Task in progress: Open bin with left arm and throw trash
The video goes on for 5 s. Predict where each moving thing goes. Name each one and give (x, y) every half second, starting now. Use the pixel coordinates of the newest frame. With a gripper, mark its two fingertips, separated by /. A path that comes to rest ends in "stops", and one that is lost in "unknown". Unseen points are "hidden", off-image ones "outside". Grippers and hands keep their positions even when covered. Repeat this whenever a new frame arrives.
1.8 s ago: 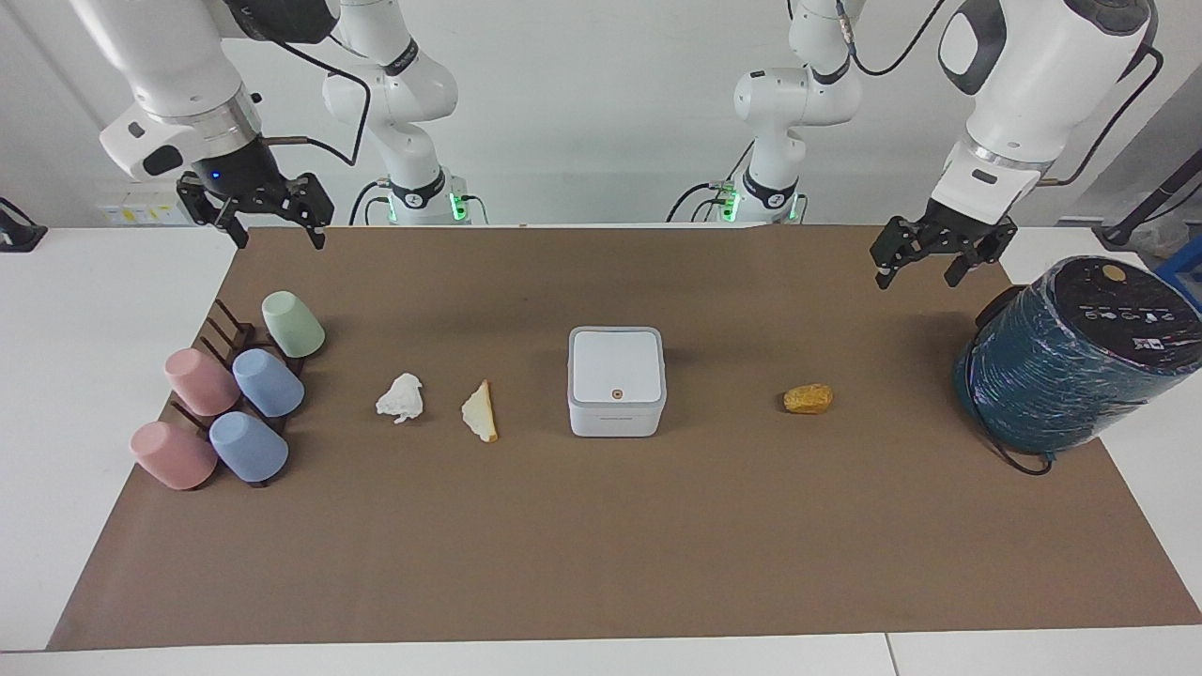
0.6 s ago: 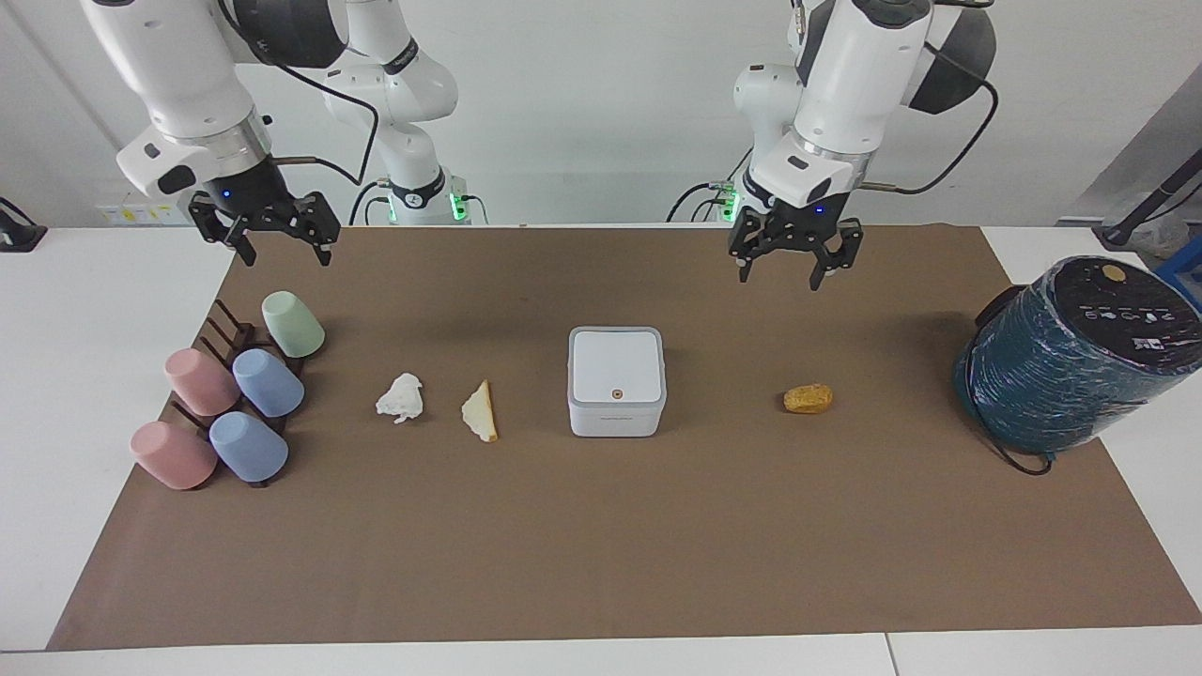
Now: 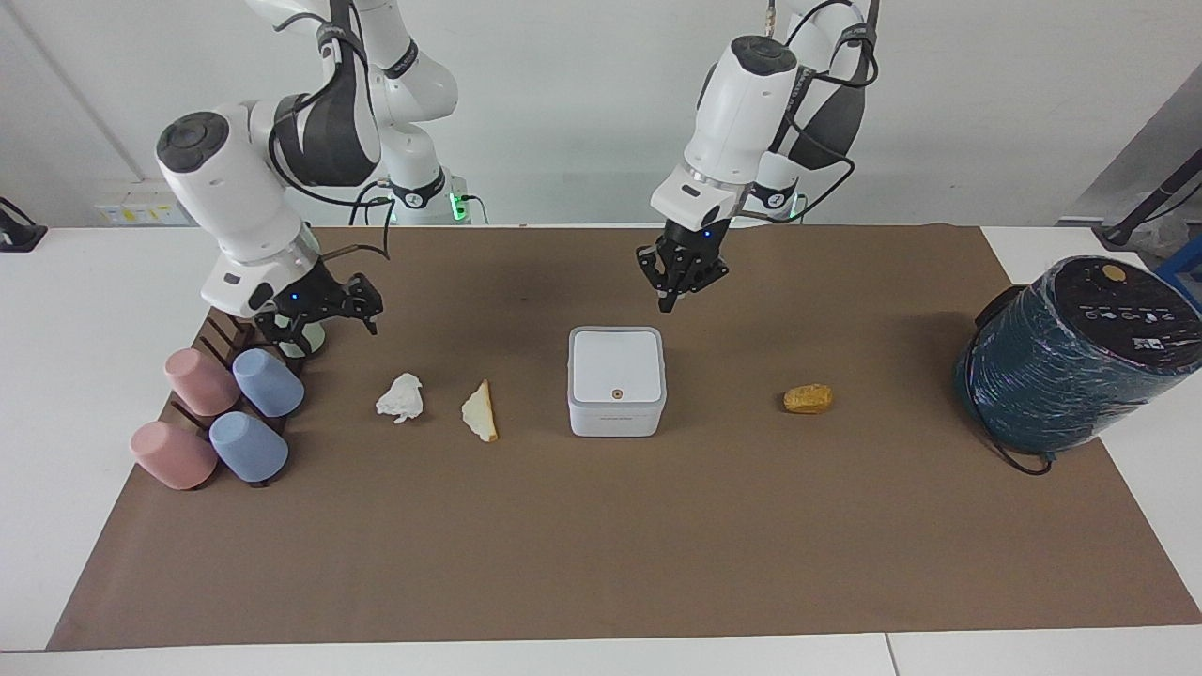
crumpled white tissue: (400, 398) (400, 398) (400, 398) (400, 398) (405, 397) (404, 376) (396, 323) (434, 298) (513, 321) (575, 358) (607, 366)
robot's left gripper: (666, 307)/(670, 308) (627, 340)/(627, 340) (621, 356)/(621, 356) (609, 370)/(610, 370) (606, 379)/(607, 379) (604, 381)/(605, 381) (616, 366)/(616, 366) (676, 340)/(676, 339) (757, 357)/(759, 356) (813, 391)/(858, 385) (819, 393)/(869, 386)
robot's right gripper: (309, 348)/(370, 330) (350, 409)/(401, 381) (370, 416)/(416, 385) (383, 417)/(425, 387) (413, 408)/(420, 404) (408, 383)/(409, 382) (392, 316)/(393, 316) (437, 297)/(439, 297) (519, 326)/(521, 326) (574, 365)/(575, 365) (611, 365)/(618, 364)

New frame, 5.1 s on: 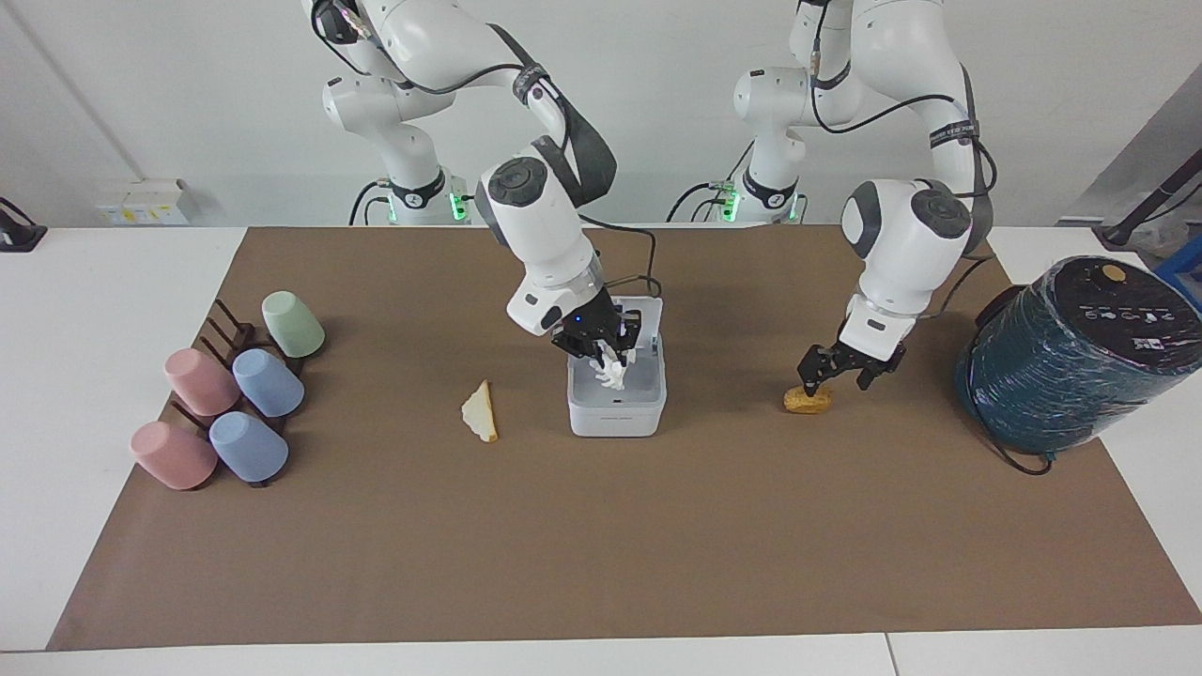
crumpled white tissue: (612, 366) (618, 393) stops
triangular bread piece: (481, 411) (481, 411) (481, 411) (481, 411) (481, 411) (481, 413) (485, 416) (467, 416) (414, 403) (440, 394) (487, 380)
golden brown nugget: (808, 398) (808, 398) (808, 398) (808, 398) (808, 398) (808, 400) (811, 398) (762, 381) (672, 353) (627, 349) (602, 382)
robot's left gripper: (813, 394)/(863, 387) (803, 399)/(849, 390) (795, 409)/(839, 398) (785, 411)/(828, 400) (784, 411)/(826, 400) (786, 413)/(822, 403) (789, 412)/(826, 403) (733, 391)/(774, 380) (645, 364)/(686, 353) (603, 364)/(643, 353) (602, 366)/(650, 353)
robot's right gripper: (607, 367)/(622, 365) (584, 366)/(638, 357) (468, 388)/(527, 385) (439, 420)/(493, 397) (461, 429)/(509, 404) (463, 436)/(509, 411) (481, 432)/(494, 424) (463, 426)/(472, 421) (409, 411)/(418, 407) (441, 401)/(450, 399) (484, 393)/(493, 391)

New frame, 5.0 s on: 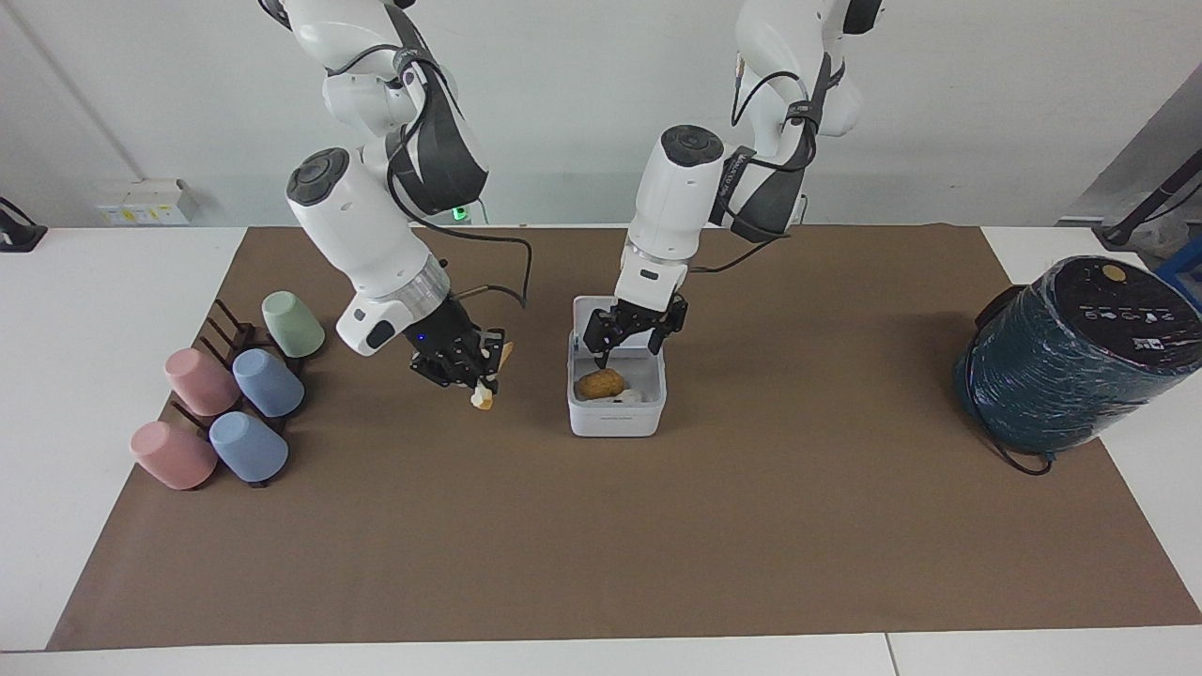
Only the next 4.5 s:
triangular bread piece: (488, 379) (536, 383) (599, 379) (612, 382) (609, 391) stops
robot's left gripper: (602, 366)/(650, 353) (700, 368)/(751, 351) (841, 342)/(902, 332) (874, 267)/(941, 261) (859, 275)/(924, 270) (857, 273)/(921, 268) (858, 273)/(922, 268) (874, 274)/(939, 269) (884, 277)/(950, 272) (915, 268)/(983, 262)
robot's right gripper: (484, 393)/(493, 391) (533, 396)/(541, 395) (604, 390)/(613, 388) (612, 387)/(619, 386) (593, 387)/(629, 381) (536, 390)/(592, 381) (387, 366)/(450, 368) (294, 282)/(360, 288) (228, 232)/(296, 237) (245, 232)/(314, 237)

